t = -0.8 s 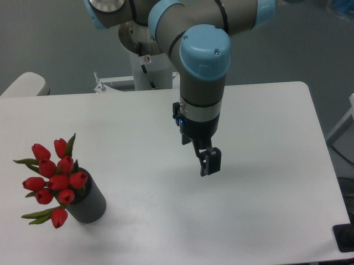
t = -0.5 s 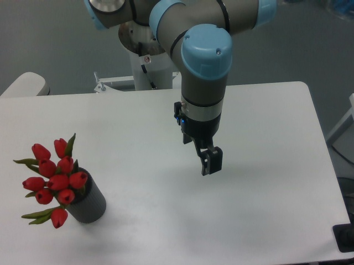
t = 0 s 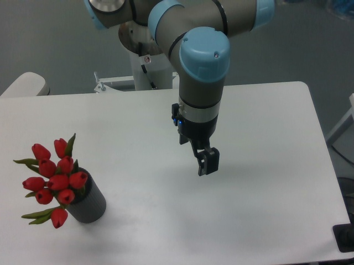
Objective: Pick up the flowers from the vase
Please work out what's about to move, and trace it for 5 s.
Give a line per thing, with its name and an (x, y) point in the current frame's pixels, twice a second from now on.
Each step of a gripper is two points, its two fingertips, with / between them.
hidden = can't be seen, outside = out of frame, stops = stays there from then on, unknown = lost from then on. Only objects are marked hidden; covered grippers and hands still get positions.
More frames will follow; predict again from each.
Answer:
gripper: (204, 172)/(186, 143) (178, 179)/(153, 152) (142, 180)/(115, 154) (124, 172)/(99, 147) (101, 188)/(76, 161) (94, 195)/(70, 167) (86, 196)/(66, 167) (81, 196)/(61, 167) (74, 194)/(64, 178) (74, 194)/(65, 180) (71, 190)/(63, 179)

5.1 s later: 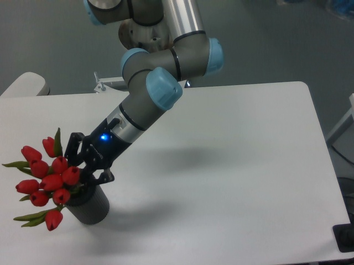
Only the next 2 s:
red tulip bouquet: (49, 181) (44, 172) (39, 164) (62, 163) (106, 167)
gripper: (71, 190)/(63, 178) (66, 181)/(56, 170) (59, 172)/(48, 160) (66, 164)/(54, 151) (121, 174)/(108, 164)

